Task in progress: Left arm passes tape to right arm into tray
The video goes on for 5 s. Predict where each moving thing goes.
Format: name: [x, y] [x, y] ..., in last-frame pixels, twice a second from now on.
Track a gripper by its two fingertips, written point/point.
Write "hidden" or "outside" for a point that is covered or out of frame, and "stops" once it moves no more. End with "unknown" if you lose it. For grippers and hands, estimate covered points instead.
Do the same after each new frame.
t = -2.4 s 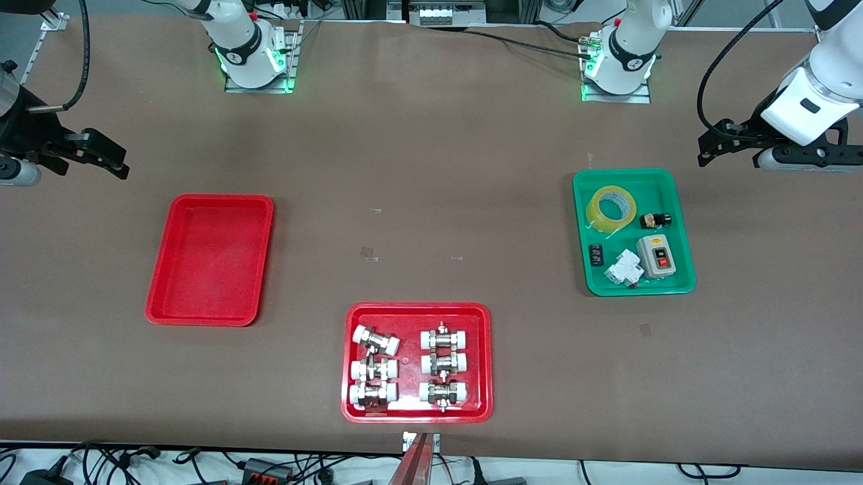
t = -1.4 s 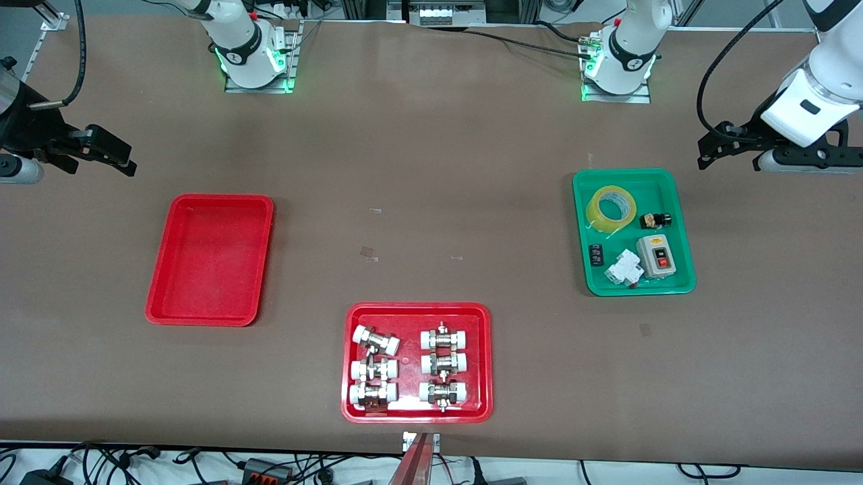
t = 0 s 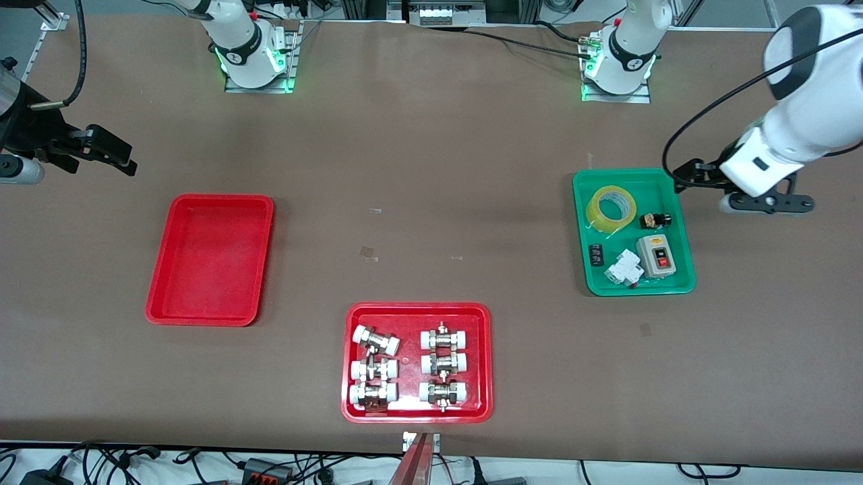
yellow tape roll: [611, 209] [611, 209] [611, 209] [611, 209] [611, 209] [615, 204] [651, 185] [566, 187] [445, 215] [391, 233] [362, 243]
robot's left gripper: [676, 189]/[722, 191] [635, 191]/[675, 192] [625, 192]/[661, 190] [610, 204]/[642, 200] [622, 205]/[630, 204] [630, 201]/[637, 200] [674, 180]/[684, 178] [587, 184]/[598, 183] [457, 203]/[465, 199] [398, 220]/[402, 214] [369, 229]/[372, 221]
robot's right gripper: [78, 168]/[131, 171] [78, 168]/[131, 171] [78, 168]/[131, 171] [78, 168]/[131, 171] [78, 168]/[131, 171] [78, 168]/[131, 171] [78, 168]/[131, 170] [103, 178]/[150, 179] [159, 194]/[183, 183] [245, 222]/[260, 211] [305, 234]/[326, 223]

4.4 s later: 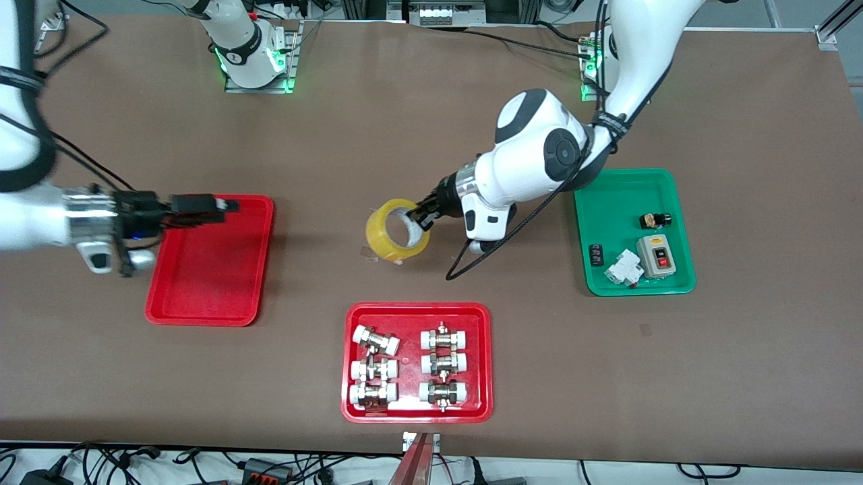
yellow tape roll: [398, 230] [363, 243] [360, 243] [360, 243] [360, 243] [345, 249] [296, 250] [239, 246] [228, 243] [210, 251] [212, 255]
robot's left gripper: [407, 217]/[413, 210] [369, 227]/[373, 220] [367, 227]/[370, 220] [366, 226]/[369, 218] [367, 232]/[372, 220] [424, 279]/[443, 248] [524, 245]/[562, 224] [633, 209]/[683, 207] [620, 186]/[670, 184] [647, 188]/[699, 183] [673, 198]/[726, 191]
robot's right gripper: [226, 216]/[240, 206] [300, 231]/[321, 219] [321, 241]/[344, 230] [333, 242]/[350, 234] [335, 243]/[349, 236] [334, 244]/[348, 238] [269, 251]/[278, 244] [213, 249]/[219, 240] [209, 247]/[214, 237] [190, 262]/[204, 242] [169, 273]/[191, 248]

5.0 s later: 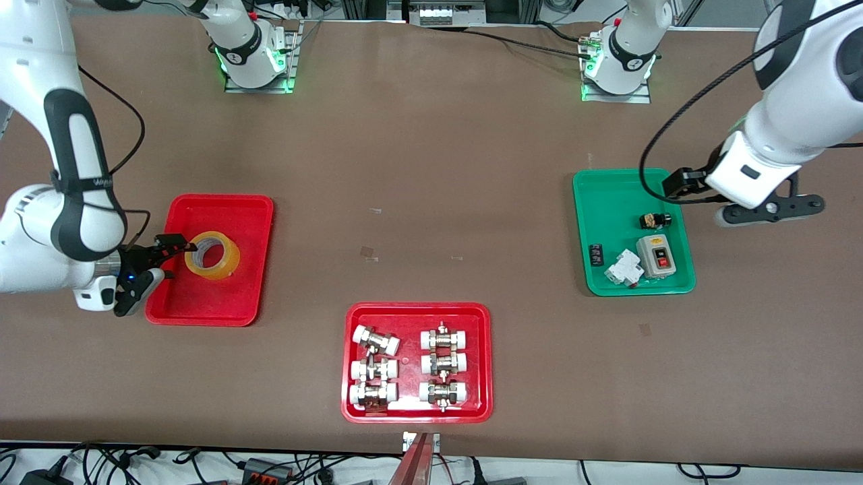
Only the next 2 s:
robot's left gripper: [672, 197]/[724, 191] [699, 204]/[752, 198] [705, 202]/[759, 198] [697, 189]/[748, 185] [701, 182]/[753, 178]
robot's right gripper: [171, 273]/[192, 248] [139, 246]/[178, 228] [115, 176]/[164, 168] [83, 147]/[137, 142] [68, 145]/[124, 142]

